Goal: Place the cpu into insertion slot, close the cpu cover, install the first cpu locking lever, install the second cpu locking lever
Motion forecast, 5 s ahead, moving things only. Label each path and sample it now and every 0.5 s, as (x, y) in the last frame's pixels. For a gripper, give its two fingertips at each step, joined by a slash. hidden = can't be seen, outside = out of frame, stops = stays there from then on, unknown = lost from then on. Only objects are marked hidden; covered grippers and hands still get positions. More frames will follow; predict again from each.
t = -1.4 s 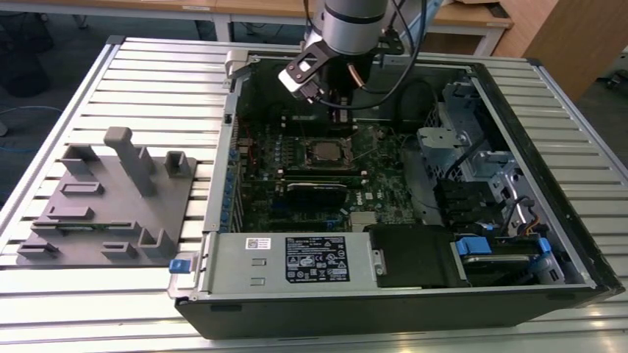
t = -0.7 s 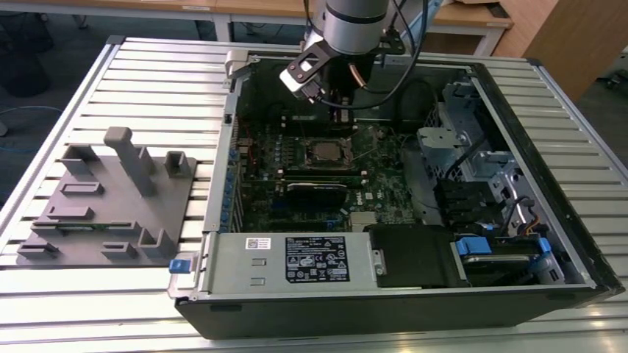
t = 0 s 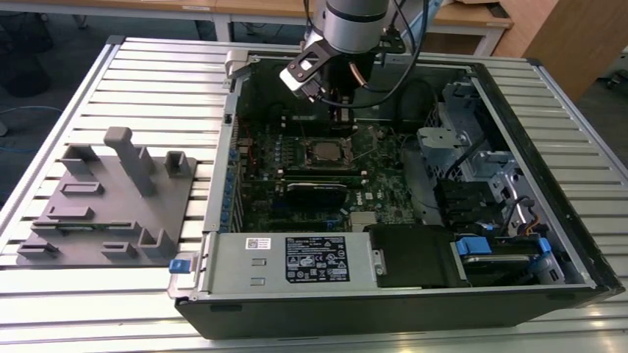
gripper: (334, 141)/(334, 141) (335, 141)/(335, 141) (337, 141)/(337, 141) (340, 141)/(340, 141) (340, 141)/(340, 141) (340, 139)/(340, 139) (341, 138)/(341, 137) (341, 138)/(341, 137) (344, 138)/(344, 137) (349, 138)/(349, 137) (355, 137)/(355, 137)

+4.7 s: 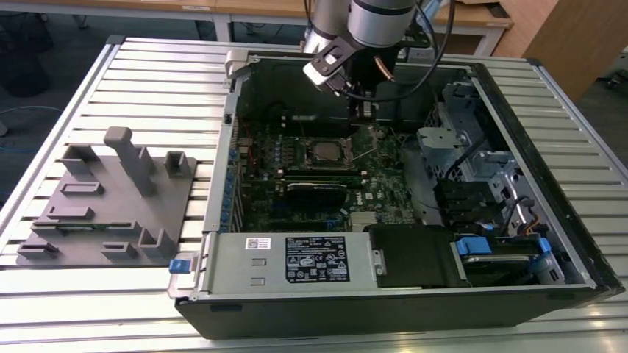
gripper: (351, 137)/(351, 137) (357, 137)/(357, 137) (363, 137)/(363, 137) (368, 137)/(368, 137) (372, 137)/(372, 137) (377, 137)/(377, 137) (381, 137)/(381, 137) (384, 137)/(384, 137) (387, 138)/(387, 138) stops

